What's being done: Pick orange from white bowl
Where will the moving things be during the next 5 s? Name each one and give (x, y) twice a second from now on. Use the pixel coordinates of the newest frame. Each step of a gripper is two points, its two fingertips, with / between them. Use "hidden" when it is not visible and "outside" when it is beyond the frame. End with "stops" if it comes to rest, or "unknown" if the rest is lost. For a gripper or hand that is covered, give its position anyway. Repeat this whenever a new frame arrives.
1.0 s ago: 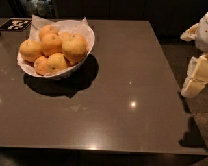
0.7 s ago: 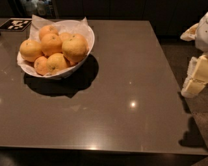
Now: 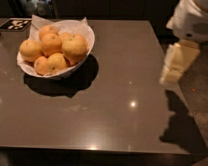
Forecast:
robot gripper: (166, 83)/(168, 26) (129, 64)/(133, 11) (105, 52)/(111, 3) (91, 49)/(99, 1) (74, 48)/(82, 2) (65, 50)/(74, 7) (56, 53)/(67, 11) (48, 53)/(61, 15) (45, 46)/(59, 16) (47, 43)/(59, 20) (47, 44)/(59, 23)

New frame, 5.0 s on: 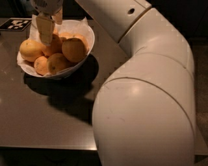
orange: (51, 45) (51, 45) (51, 45) (51, 45) (51, 45) (51, 45) (51, 44) (49, 41) (46, 36) (41, 32) (42, 34)
robot gripper: (47, 44)/(59, 23) (46, 47)/(58, 27) (46, 50)/(58, 30) (46, 52)/(58, 34) (46, 55)/(57, 37) (47, 55)/(56, 39) (47, 55)/(56, 40) (46, 52)/(54, 36) (43, 48)/(51, 30) (40, 46)/(47, 26) (42, 48)/(48, 26)

